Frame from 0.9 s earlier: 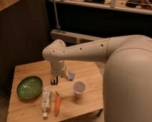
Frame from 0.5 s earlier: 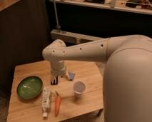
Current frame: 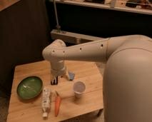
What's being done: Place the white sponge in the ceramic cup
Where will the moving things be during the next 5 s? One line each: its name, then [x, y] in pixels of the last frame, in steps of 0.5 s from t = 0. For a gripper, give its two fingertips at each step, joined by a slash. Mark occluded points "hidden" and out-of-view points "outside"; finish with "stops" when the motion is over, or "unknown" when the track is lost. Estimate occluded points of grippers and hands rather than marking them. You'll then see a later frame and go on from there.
robot's right gripper: [53, 81]/[68, 79] [53, 81]/[68, 79] [53, 81]/[68, 79] [57, 76]/[72, 74] [59, 72]/[74, 70] [59, 71]/[73, 68] [56, 69]/[67, 63] [59, 71]/[70, 65] [61, 71]/[69, 63] [61, 71]/[69, 63] [61, 73]/[68, 65]

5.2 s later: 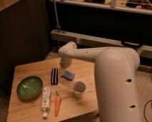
blue-grey sponge: [68, 75] [68, 75] [68, 75] [68, 75] [68, 75] [68, 74] [69, 73] [70, 76] [74, 79] [76, 82] [76, 83]
robot's right gripper: [60, 74]/[67, 66] [60, 77]/[67, 69] [62, 77]/[68, 69] [61, 78]/[67, 70] [63, 76]/[66, 72] [64, 73]/[67, 69] [65, 70]/[69, 66] [66, 74]/[71, 69] [71, 77]/[75, 73] [74, 81]/[78, 76] [74, 81]/[79, 77]

